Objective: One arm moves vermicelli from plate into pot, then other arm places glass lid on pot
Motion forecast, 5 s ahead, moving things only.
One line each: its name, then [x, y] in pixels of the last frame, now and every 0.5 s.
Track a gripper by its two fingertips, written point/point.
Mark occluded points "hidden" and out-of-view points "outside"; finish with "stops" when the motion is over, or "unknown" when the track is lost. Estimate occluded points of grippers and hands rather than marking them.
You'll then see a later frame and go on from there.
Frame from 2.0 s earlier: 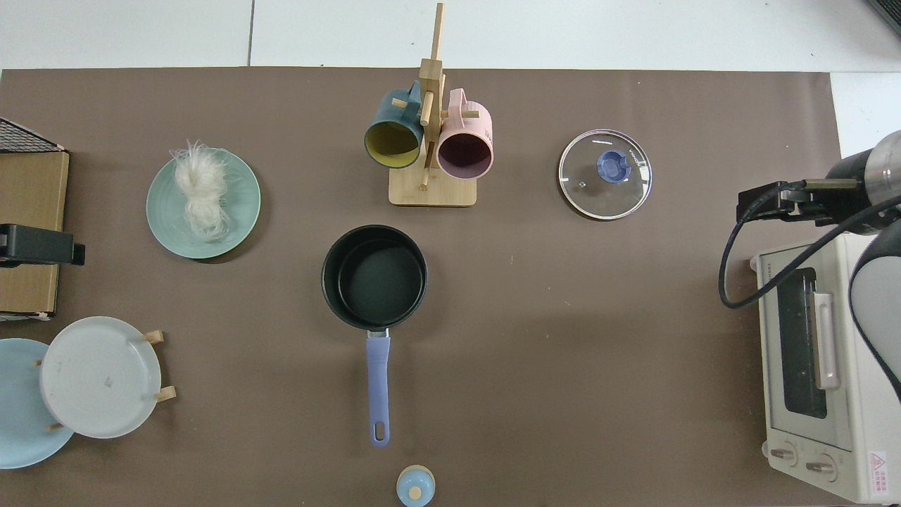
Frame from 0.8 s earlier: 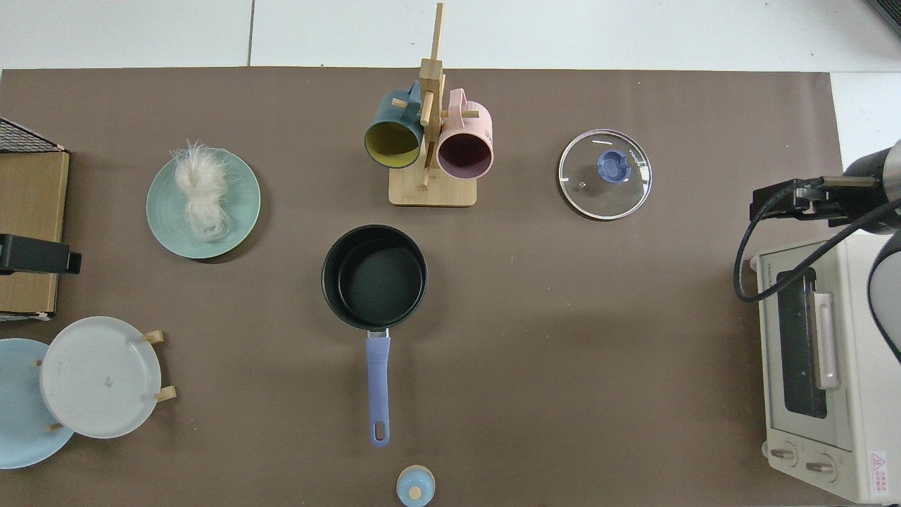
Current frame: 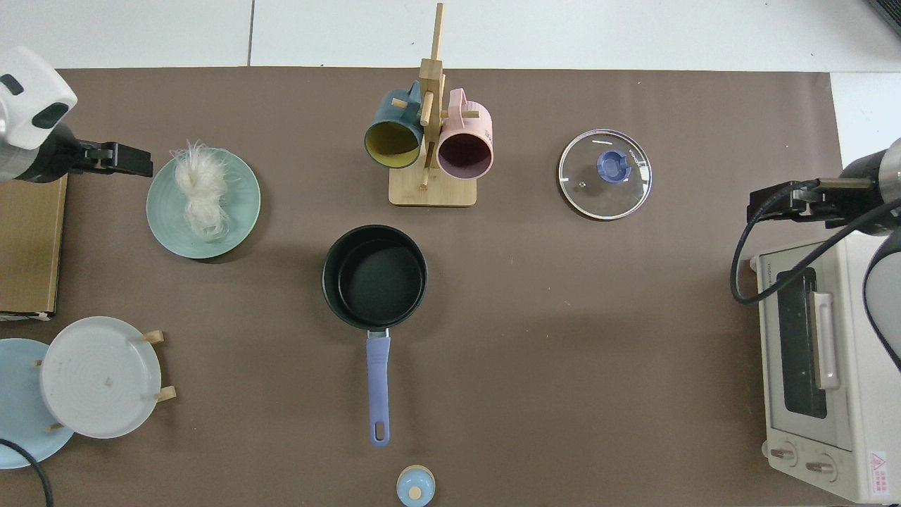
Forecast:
white vermicelli bundle: [203, 193] [203, 193] [203, 193] [206, 194] [206, 194] [193, 186] [204, 196] [318, 247] [379, 283] [378, 279] [380, 273]
robot's left gripper: [158, 163]/[95, 160] [207, 160]/[154, 162] [225, 174]/[174, 177] [226, 181]/[189, 184] [221, 182]/[196, 186] [209, 173]/[183, 177] [345, 220]/[319, 226] [378, 246]/[354, 251] [393, 264]/[370, 267] [376, 239]/[328, 250] [235, 223]/[163, 234]
robot's right gripper: [832, 222]/[758, 216] [807, 204]/[734, 202] [725, 138]/[665, 139] [664, 138]/[612, 140] [655, 146]/[604, 147] [640, 158]/[591, 159] [637, 163]/[588, 165] [638, 164]/[589, 166] [630, 168]/[597, 168] [636, 173]/[603, 173] [642, 164]/[606, 164]

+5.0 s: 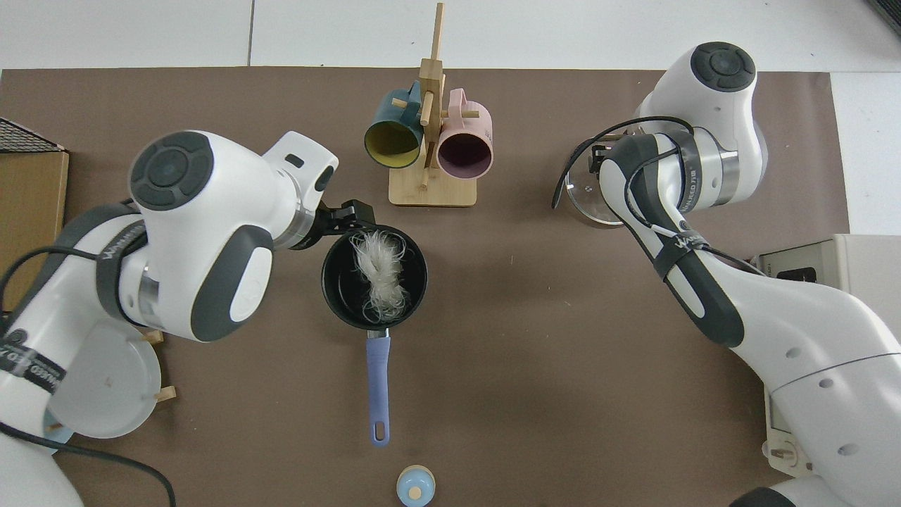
glass lid with blue knob: [611, 180] [597, 221] [562, 250] [415, 279] hidden hidden hidden hidden hidden [374, 276] [374, 276]
robot's left gripper: [231, 225]/[160, 235] [156, 261]/[76, 252] [162, 284]/[80, 283] [152, 260]/[77, 268] [129, 246]/[54, 254] [111, 245]/[36, 255] stops
robot's right gripper: [642, 164]/[605, 164] [627, 218]/[584, 217] [494, 281]/[450, 276] [411, 258]/[373, 254] [391, 255]/[353, 252] [396, 264]/[358, 263] [395, 268]/[357, 267] [400, 267]/[349, 267] [402, 267]/[346, 267] [481, 210]/[413, 204] [737, 199]/[659, 196]

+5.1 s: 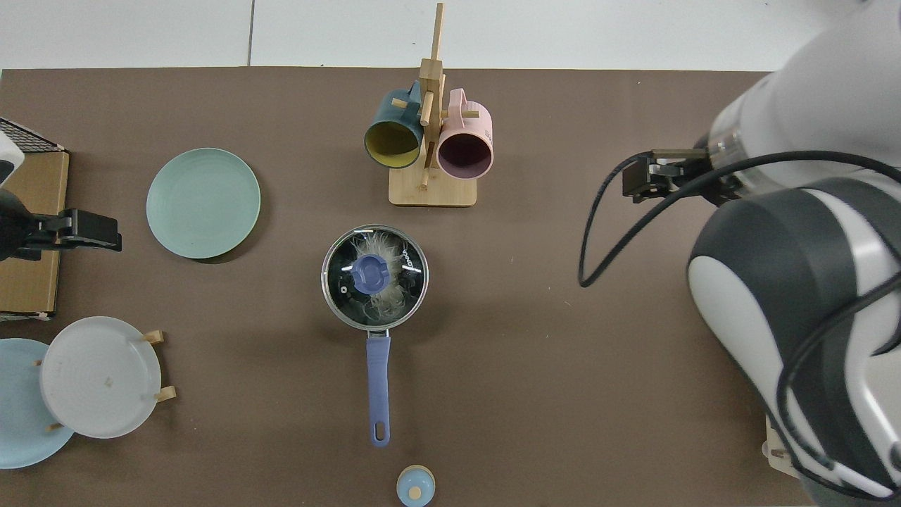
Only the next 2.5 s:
robot's right gripper: [760, 202]/[682, 199] [773, 230]/[706, 226] [767, 229]/[699, 226] [757, 241]/[688, 240] [763, 239]/[693, 235] [764, 238]/[694, 232]

